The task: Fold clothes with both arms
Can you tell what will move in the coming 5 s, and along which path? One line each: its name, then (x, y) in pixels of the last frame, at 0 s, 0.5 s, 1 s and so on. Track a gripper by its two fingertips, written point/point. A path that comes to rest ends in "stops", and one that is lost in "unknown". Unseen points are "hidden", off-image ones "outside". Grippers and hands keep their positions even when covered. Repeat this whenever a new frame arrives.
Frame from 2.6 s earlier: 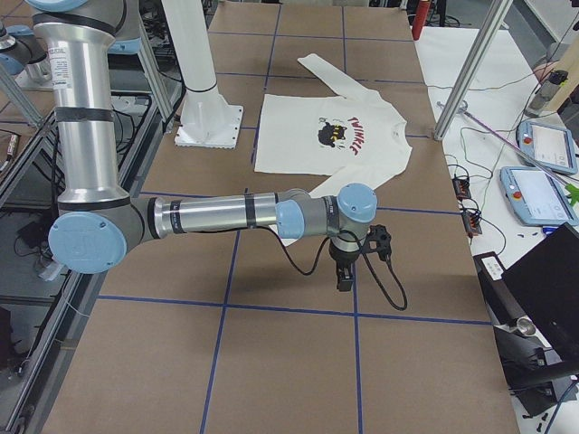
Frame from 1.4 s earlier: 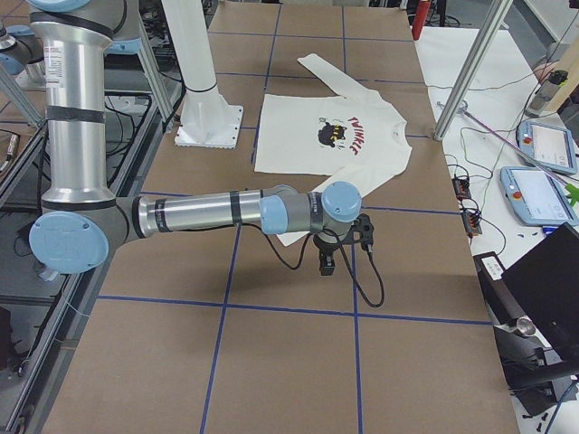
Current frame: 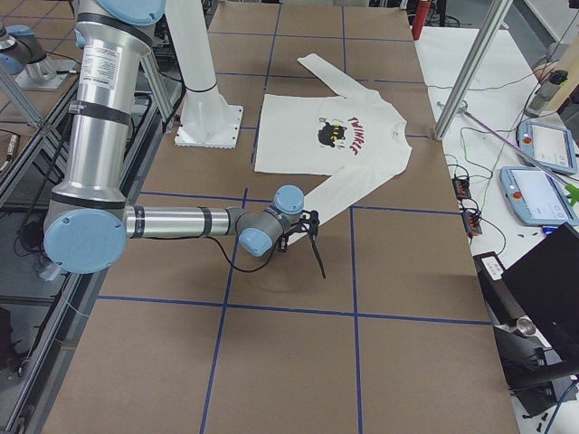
robot's left gripper: outside outside outside outside outside outside outside (333, 11)/(330, 16) (323, 39)/(324, 46) (317, 51)/(318, 57) (313, 56)/(314, 60)
robot's right gripper: (283, 230)/(282, 248) (285, 234)/(284, 250) (285, 241)/(285, 243) (292, 218)/(292, 218) (329, 149)/(329, 150) (347, 91)/(347, 92) (339, 76)/(339, 77) (340, 60)/(337, 71) (351, 61)/(344, 80) (355, 80)/(348, 100) (355, 82)/(348, 102)

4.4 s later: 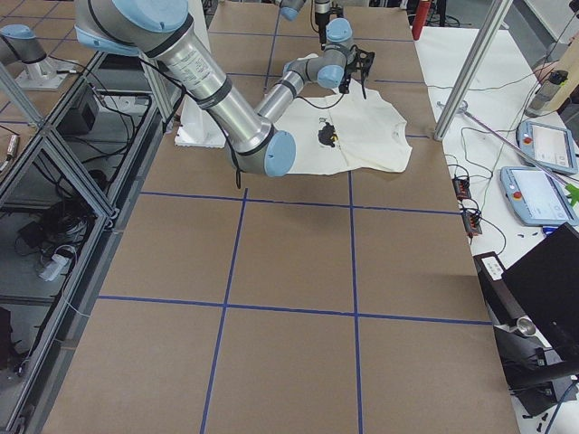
robot's left gripper: (319, 48)/(320, 55) (314, 55)/(315, 60) (312, 55)/(313, 59) (311, 55)/(312, 59) (312, 57)/(312, 57) (318, 59)/(318, 59) (337, 72)/(337, 72) (327, 106)/(327, 106) (333, 132)/(333, 132) (323, 104)/(329, 105) (313, 79)/(319, 80)
robot's right gripper: (355, 79)/(348, 99) (355, 82)/(348, 102) (355, 81)/(348, 101) (354, 82)/(347, 102) (354, 82)/(347, 102) (356, 89)/(349, 110) (355, 113)/(350, 137) (346, 127)/(342, 153) (342, 129)/(337, 155) (333, 131)/(328, 156) (311, 127)/(303, 149)

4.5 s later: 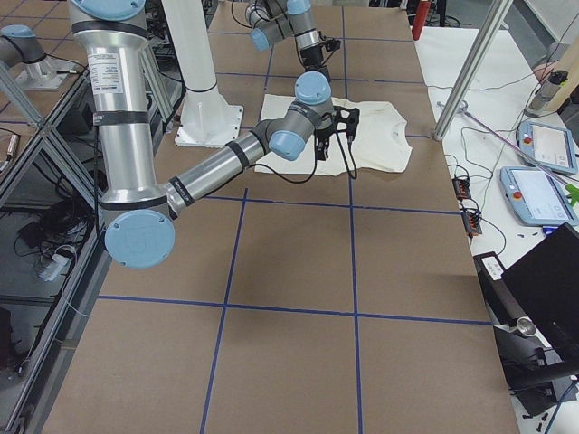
robot's left gripper: (321, 101)/(328, 102) (313, 78)/(319, 79) (308, 67)/(311, 69) (307, 64)/(310, 67) (307, 65)/(310, 68) (307, 66)/(310, 69) (284, 80)/(289, 86) (266, 87)/(271, 95) (263, 92)/(267, 100) stops
robot's right gripper: (332, 131)/(327, 156) (309, 127)/(301, 149) (278, 143)/(270, 160) (261, 157)/(253, 171) (259, 166)/(255, 172) (259, 170)/(259, 171) (259, 159)/(259, 159) stops

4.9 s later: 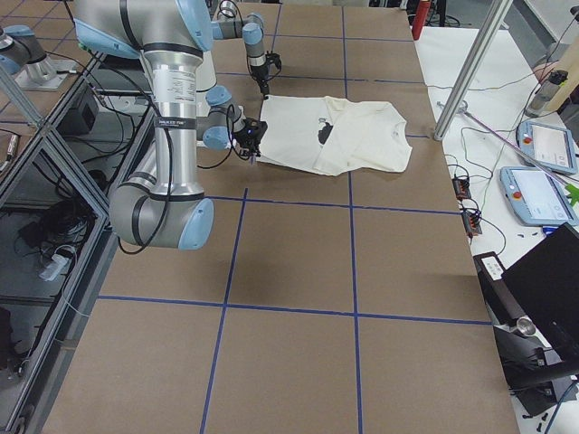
white long-sleeved shirt: (331, 135) (331, 134) (331, 134) (331, 134) (328, 133) (332, 133) (344, 136) (350, 135) (356, 135) stops
robot's left gripper: (263, 94)/(266, 101) (264, 95)/(267, 101) (265, 98)/(266, 99) (264, 93)/(264, 93) (256, 78)/(256, 79) (283, 78)/(283, 78) (326, 79)/(326, 79) (354, 83)/(354, 83) (366, 89)/(367, 89) (368, 91)/(369, 91) (362, 82)/(365, 84)
robot's right gripper: (260, 156)/(259, 156) (260, 156)/(259, 156) (260, 156)/(259, 156) (259, 151)/(258, 151) (249, 140)/(249, 140) (282, 138)/(281, 138) (337, 148)/(337, 148) (369, 159)/(369, 159) (384, 168)/(384, 168) (387, 163)/(386, 167) (364, 151)/(361, 163)

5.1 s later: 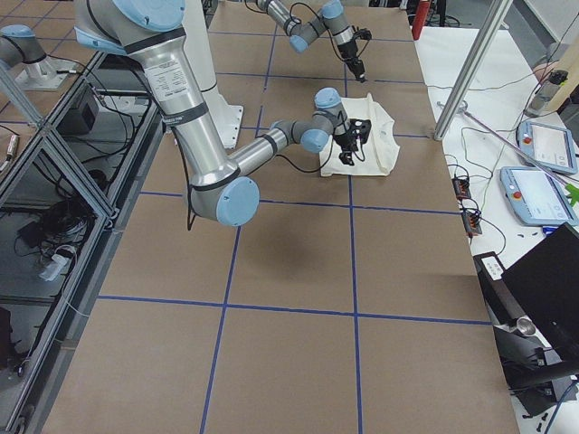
white long-sleeved shirt: (357, 135) (357, 135) (357, 135) (355, 135) (351, 136) (322, 147) (288, 159) stops
robot's left gripper: (359, 82)/(363, 84) (355, 80)/(359, 81) (356, 79)/(360, 80) (357, 79)/(360, 80) (357, 78)/(360, 79) (353, 75)/(358, 75) (338, 75)/(344, 74) (312, 91)/(319, 91) (294, 108)/(300, 111) (295, 111)/(299, 114) (300, 112)/(304, 114)
robot's right gripper: (357, 152)/(353, 165) (336, 159)/(329, 174) (333, 161)/(325, 175) (327, 169)/(324, 175) (317, 169)/(317, 169) (259, 157)/(259, 157) (226, 146)/(224, 149) (255, 124)/(246, 143) (301, 128)/(290, 148) (306, 130)/(295, 150) (306, 132)/(295, 152)

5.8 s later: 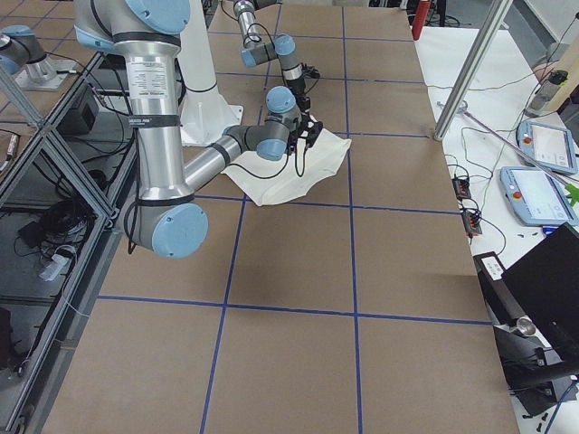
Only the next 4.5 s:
white long-sleeved shirt: (287, 159) (287, 159) (314, 141) (334, 135) (339, 135) stops
robot's left gripper: (304, 115)/(307, 118) (309, 114)/(309, 115) (338, 95)/(338, 95) (377, 103)/(377, 103) (378, 93)/(382, 94) (356, 77)/(359, 77) stops
robot's right gripper: (306, 132)/(295, 152) (306, 131)/(295, 151) (306, 130)/(295, 150) (306, 127)/(295, 148) (310, 122)/(300, 141) (301, 124)/(296, 141) (291, 137)/(290, 151) (291, 158)/(292, 171) (287, 144)/(285, 157) (290, 134)/(280, 148)

